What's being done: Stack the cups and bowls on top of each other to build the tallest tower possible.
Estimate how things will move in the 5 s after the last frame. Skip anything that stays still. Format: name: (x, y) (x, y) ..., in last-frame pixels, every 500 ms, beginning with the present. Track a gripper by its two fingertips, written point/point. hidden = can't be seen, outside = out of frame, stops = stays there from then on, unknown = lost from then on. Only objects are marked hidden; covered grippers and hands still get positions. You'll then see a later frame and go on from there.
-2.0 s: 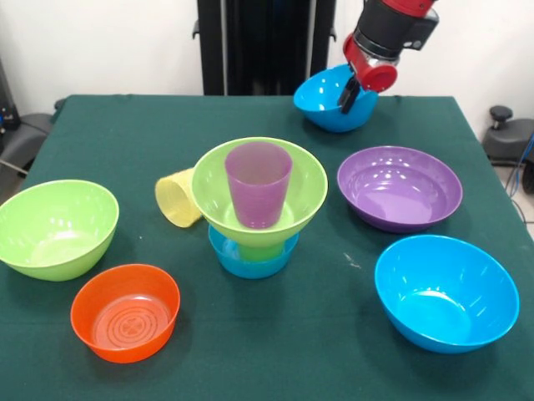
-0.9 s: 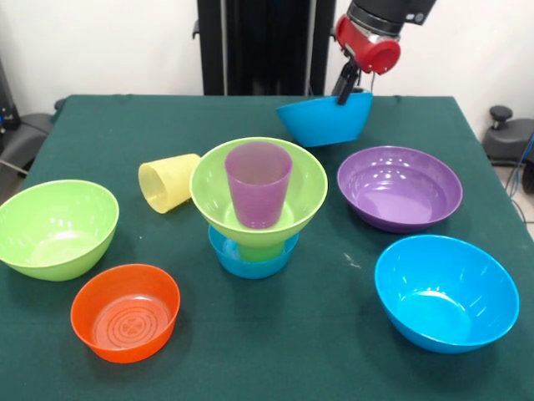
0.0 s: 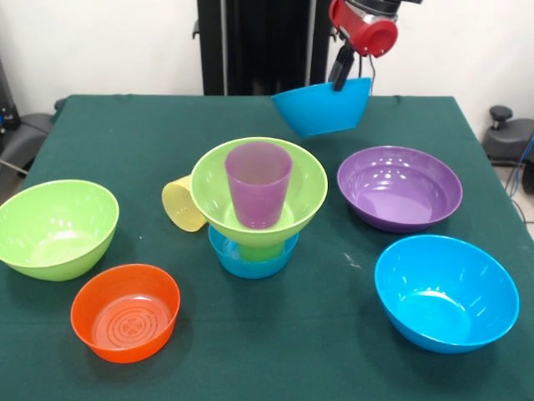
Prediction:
blue bowl: (321, 107) (324, 101) (337, 79) (332, 58) (315, 33) (291, 14) (290, 29) (273, 62) (255, 86) (243, 104) (246, 108)
yellow cup: (193, 200) (191, 198) (182, 191) (181, 190) (182, 191) stops
gripper: (333, 88)/(333, 88) (336, 82)/(336, 82) (350, 61)/(350, 61) (357, 35)/(357, 35) (334, 10)/(334, 10) outside (311, 4)/(311, 4) (291, 43)/(291, 43) (272, 76)/(272, 76) (265, 95)/(265, 95) (269, 105)/(269, 105)

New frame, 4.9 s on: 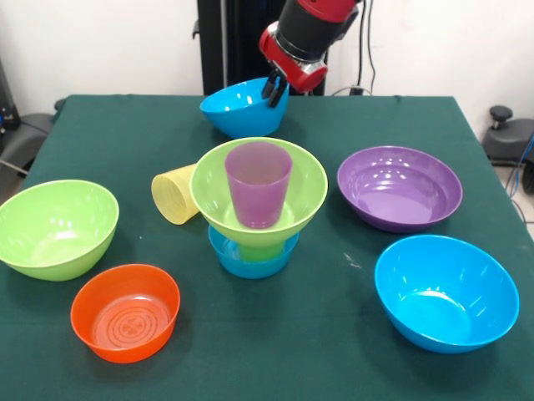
blue bowl: (244, 108) (250, 109) (256, 111) (258, 111) (258, 111) (258, 111) (258, 111) (258, 111) (258, 111) (256, 111) (249, 109)
gripper: (267, 104)/(267, 104) (276, 111)/(272, 106) (283, 121)/(267, 103) (280, 121)/(265, 104) (295, 124)/(278, 108) (302, 119)/(284, 103) (302, 119)/(284, 104) (299, 124)/(281, 109) (294, 134)/(278, 119) (285, 141)/(269, 127) (279, 137)/(272, 131)

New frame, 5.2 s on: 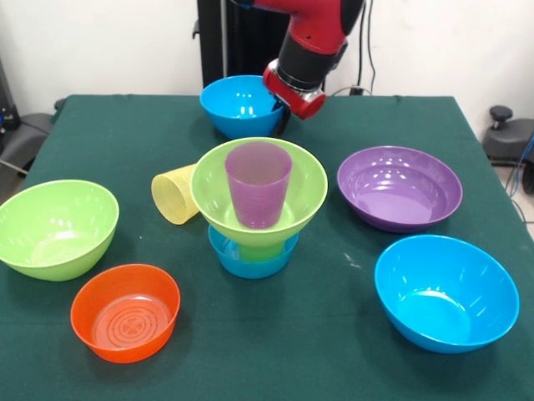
blue bowl: (245, 108) (244, 108) (249, 83) (248, 56) (252, 30) (253, 17) (256, 17) (260, 28) (251, 48) (232, 73) (223, 98)
gripper: (274, 133)/(274, 133) (272, 131)/(272, 131) (269, 106)/(269, 106) (270, 78)/(270, 78) (274, 52)/(274, 52) (275, 42)/(275, 42) (279, 43)/(279, 43) (290, 54)/(290, 54) (284, 74)/(284, 74) (261, 103)/(261, 103) (259, 124)/(259, 124)

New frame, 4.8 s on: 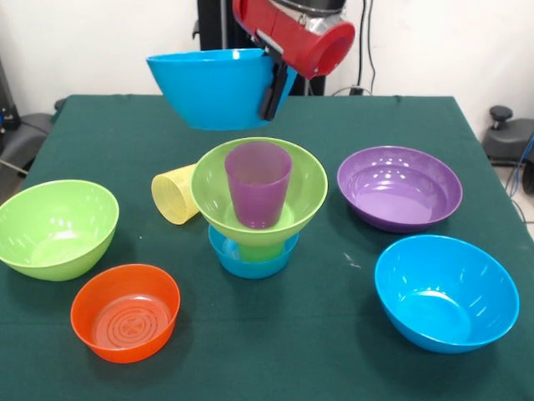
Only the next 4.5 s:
blue bowl: (222, 89) (224, 112) (227, 124) (225, 119) (228, 107) (233, 97) (245, 91) (255, 90) (257, 92) (257, 94)
gripper: (258, 117)/(258, 117) (261, 144)/(261, 144) (265, 154)/(265, 154) (263, 149)/(263, 149) (266, 139)/(266, 139) (269, 127)/(269, 127) (283, 117)/(283, 117) (296, 119)/(296, 119) (296, 121)/(296, 121) (296, 124)/(296, 124)

